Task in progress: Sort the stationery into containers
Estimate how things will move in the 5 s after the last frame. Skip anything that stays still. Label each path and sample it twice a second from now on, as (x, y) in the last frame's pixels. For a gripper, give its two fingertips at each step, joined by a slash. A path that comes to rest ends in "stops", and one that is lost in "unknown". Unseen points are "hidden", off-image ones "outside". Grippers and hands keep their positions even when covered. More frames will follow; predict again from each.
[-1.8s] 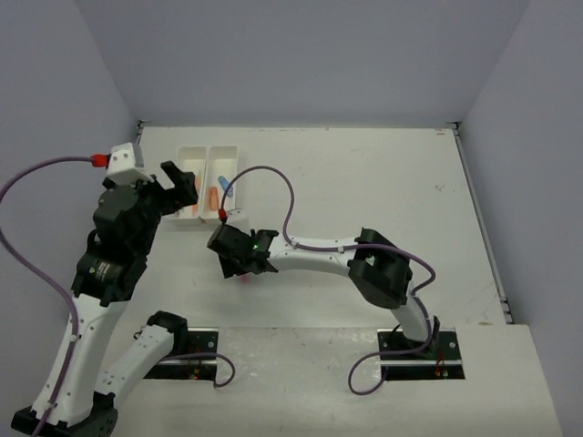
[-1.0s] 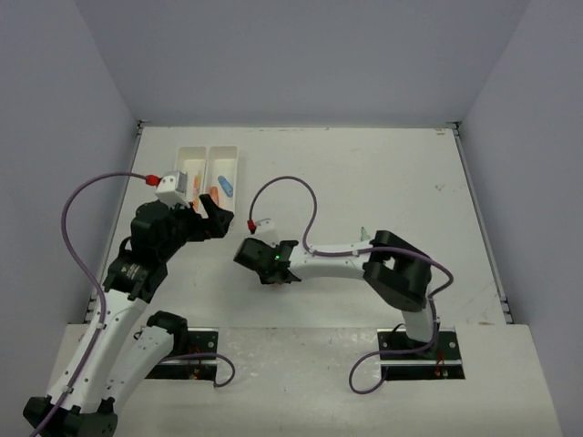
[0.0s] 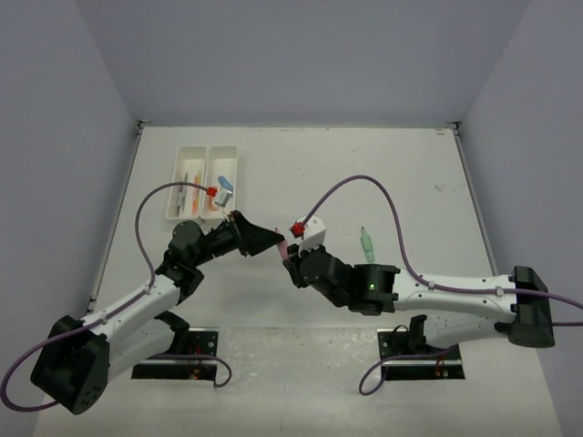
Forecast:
pink highlighter: (282, 248) (283, 241) (284, 238) (287, 243) (292, 247) (298, 248) (296, 264) (291, 268) (285, 265) (287, 251) (287, 250)
robot's left gripper: (279, 234)/(283, 236) (282, 232)/(282, 232) (284, 218)/(284, 218) (287, 229)/(288, 230) (295, 241)/(295, 241) (288, 226)/(299, 235) (287, 257)/(291, 250) (289, 249)/(283, 244) (286, 249)/(284, 248) (290, 235)/(290, 235) (292, 236)/(293, 237)
robot's right gripper: (286, 260)/(292, 257) (285, 259)/(291, 256) (286, 274)/(301, 267) (290, 259)/(299, 256) (284, 256)/(288, 254) (288, 256)/(290, 255) (299, 283)/(299, 278) (293, 292)/(292, 287) (288, 281)/(288, 276) (287, 275)/(287, 271) (285, 274)/(286, 271)

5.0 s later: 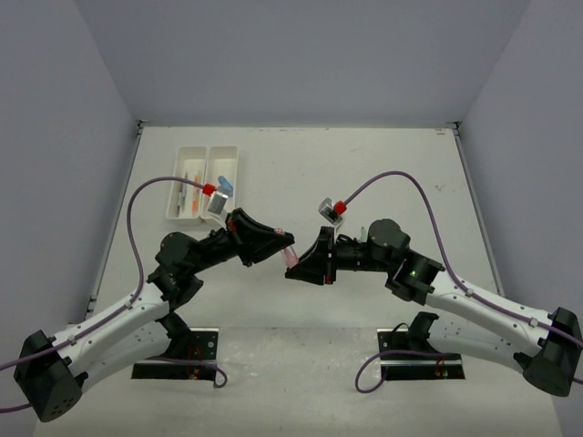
pink highlighter: (287, 249) (280, 252) (269, 244) (260, 190) (244, 192) (227, 194) stops
green highlighter: (366, 245) hidden hidden hidden hidden (366, 245) (366, 245) (365, 246) (330, 248) (281, 247) (275, 241)
robot's left gripper: (293, 236)/(293, 237) (289, 244)/(289, 246) (276, 234)/(276, 236) (262, 178)/(264, 178) (219, 182)/(221, 182) (212, 183)/(229, 184) (203, 174)/(238, 175) (214, 212)/(244, 217) (242, 225)/(266, 228) (271, 226)/(277, 229) (278, 231)/(279, 231)
robot's right gripper: (285, 273)/(286, 270) (276, 264)/(277, 261) (262, 250)/(263, 247) (298, 249)/(318, 232) (336, 236)/(366, 228) (340, 239)/(370, 235) (361, 241)/(385, 243) (361, 246)/(370, 247) (344, 246)/(350, 245) (282, 256)/(288, 251) (276, 248)/(282, 243)

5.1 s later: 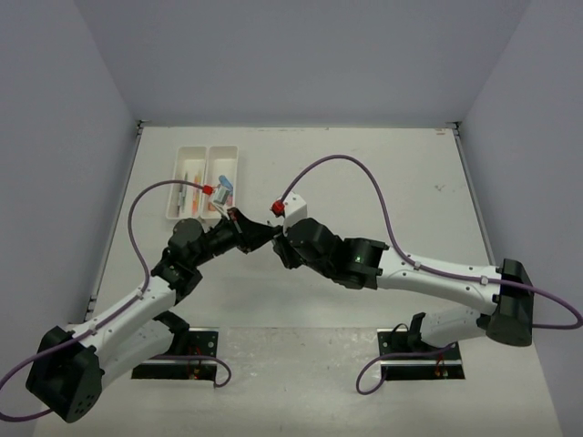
green highlighter: (275, 240) (273, 239) (277, 223) (280, 223) (282, 226) (283, 226) (283, 218) (275, 219) (272, 242) stops
robot's left gripper: (278, 229)/(279, 229) (274, 228)/(275, 228) (279, 210)/(280, 210) (286, 215)/(286, 216) (287, 221)/(288, 221) (286, 219)/(291, 226) (282, 231)/(292, 222) (288, 233)/(291, 219) (283, 208)/(286, 200) (284, 209)/(285, 208) (283, 209)/(284, 209)
robot's right gripper: (276, 247)/(282, 242) (273, 249)/(279, 245) (283, 263)/(291, 257) (277, 252)/(284, 248) (278, 241)/(282, 238) (279, 241)/(281, 239) (280, 228)/(282, 226) (273, 232)/(275, 230) (279, 269)/(281, 268) (277, 263)/(278, 261) (275, 259)/(277, 258)

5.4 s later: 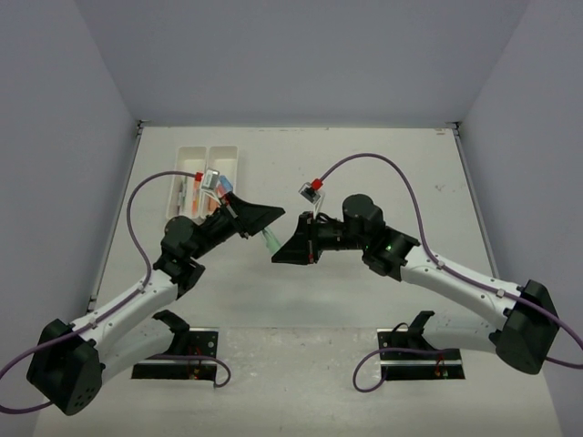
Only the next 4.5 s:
green highlighter: (271, 239) (260, 233) (254, 227) (233, 184) (217, 185) (219, 202) stops
robot's left gripper: (283, 210)/(284, 211) (279, 212)/(279, 212) (271, 202)/(272, 203) (240, 147)/(244, 147) (217, 170)/(220, 170) (209, 164)/(228, 164) (116, 167)/(159, 158) (135, 228)/(173, 219) (141, 225)/(178, 217) (144, 225)/(181, 217)
robot's right gripper: (272, 256)/(274, 255) (254, 247)/(255, 246) (254, 233)/(260, 224) (305, 242)/(326, 228) (322, 255)/(344, 240) (325, 257)/(347, 241) (386, 216)/(422, 217) (409, 224)/(446, 226) (407, 223)/(445, 226) (403, 223)/(441, 227)

